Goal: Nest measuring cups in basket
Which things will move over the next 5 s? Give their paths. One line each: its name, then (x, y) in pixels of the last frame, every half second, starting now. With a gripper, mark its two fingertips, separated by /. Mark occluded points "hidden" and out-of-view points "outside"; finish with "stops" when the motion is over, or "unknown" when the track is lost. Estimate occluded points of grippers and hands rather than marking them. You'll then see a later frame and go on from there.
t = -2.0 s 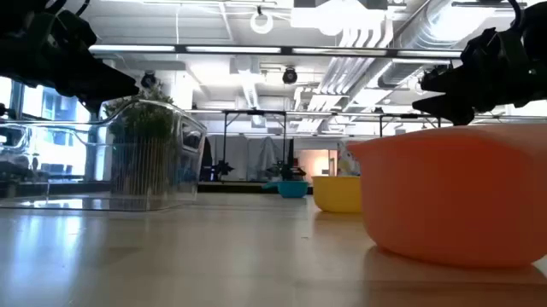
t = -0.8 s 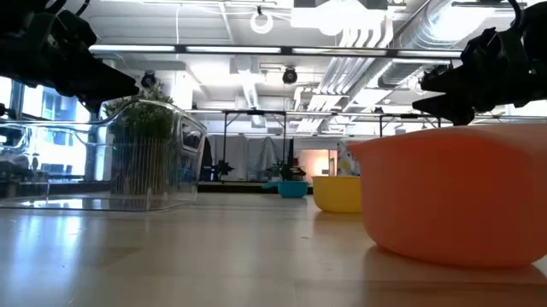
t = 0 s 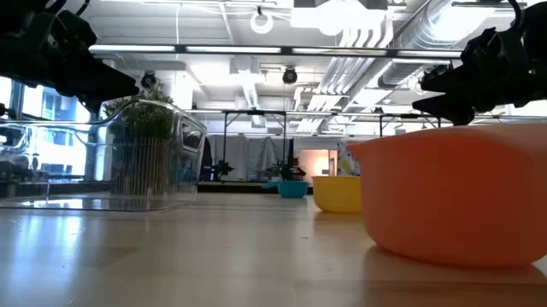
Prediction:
robot's right gripper: (419, 91)/(410, 108) (419, 91)/(410, 108) (419, 91)/(410, 108) (419, 91)/(410, 108) (419, 91)/(410, 107) (417, 59)/(408, 84) outside/(440, 4) outside/(440, 2) (427, 6)/(442, 36) (457, 63)/(476, 80) (495, 102)/(509, 106)

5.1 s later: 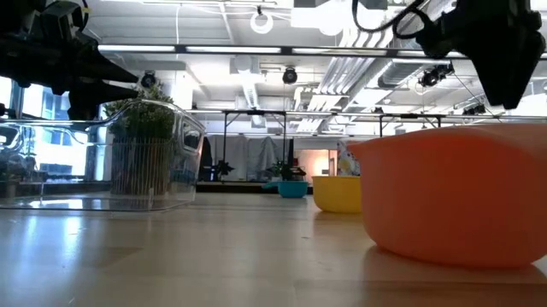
green measuring cup: hidden hidden hidden hidden hidden hidden (493, 55) (459, 28) (381, 17) (368, 5) (417, 25)
robot's right gripper: (498, 115)/(511, 115) (514, 166)/(522, 151) (524, 187)/(528, 173) (542, 192)/(545, 181) outside (516, 127)/(516, 127) (476, 33)/(477, 33) outside outside outside outside

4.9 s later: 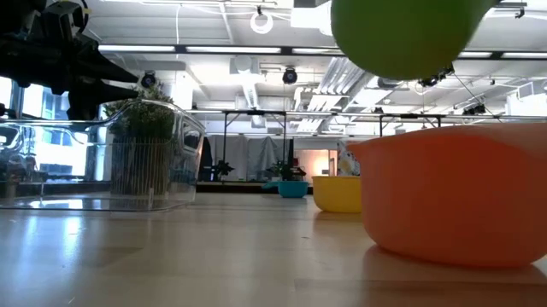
green measuring cup: (409, 17) (448, 58) (462, 79) (463, 109) (463, 144) (462, 177) stops
robot's left gripper: (139, 95)/(138, 83) (139, 94)/(138, 83) (139, 94)/(138, 83) (139, 94)/(138, 83) (139, 94)/(138, 83) (139, 92)/(138, 80) (136, 42)/(132, 28) (144, 7)/outside (168, 21)/(167, 10) (173, 38)/(174, 29) (173, 44)/(175, 35)
robot's right gripper: outside (413, 44)/(413, 45) (422, 72)/(422, 72) (429, 88)/(432, 88) (413, 85)/(438, 89) (398, 82)/(427, 87) (329, 32)/(351, 38) (310, 35)/(327, 40) (305, 24)/(314, 29) (331, 35)/(337, 38) (350, 57)/(357, 60)

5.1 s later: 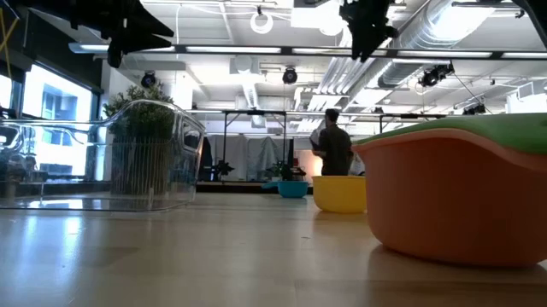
dark blue measuring cup: hidden hidden hidden hidden hidden hidden hidden hidden (405, 125) (404, 95) (407, 66)
robot's right gripper: (353, 61)/(361, 63) (385, 107)/(392, 108) (404, 147)/(412, 147) (408, 169)/(415, 168) (409, 179)/(417, 177) (412, 181)/(417, 179) (417, 180)/(418, 180) (412, 151)/(412, 151) (416, 119)/(416, 119) (424, 92)/(424, 92) (439, 76)/(439, 76)

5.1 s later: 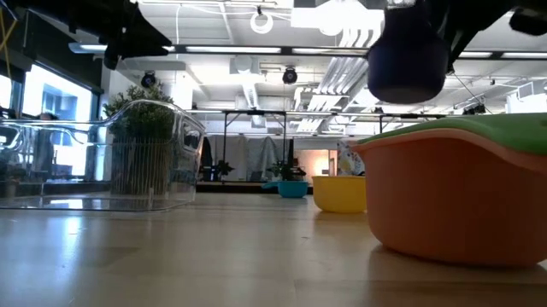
dark blue measuring cup: (408, 61) (424, 47) (450, 61) (450, 81) (453, 100) (462, 145) (462, 151) (462, 163) stops
robot's right gripper: (443, 70)/(443, 70) (443, 54)/(443, 54) (503, 79)/(503, 79) (502, 99)/(502, 99) (497, 101)/(508, 103) (500, 91)/(530, 98) (535, 95)/outside (538, 68)/outside outside outside outside

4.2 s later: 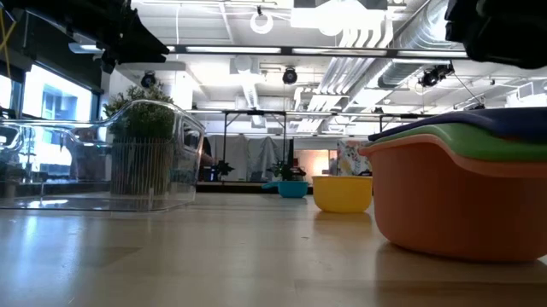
robot's left gripper: (167, 59)/(170, 53) (167, 59)/(170, 53) (170, 53)/(171, 46) (174, 33)/(175, 24) (195, 18)/(196, 9) (222, 32)/(225, 21) (246, 41)/(252, 30) (278, 49)/(285, 38) (299, 84)/(308, 73) (319, 128)/(329, 118) (312, 136)/(323, 127)
robot's right gripper: outside outside outside outside outside outside (359, 4)/(364, 8) (362, 24)/(367, 26) (364, 29)/(368, 31) stops

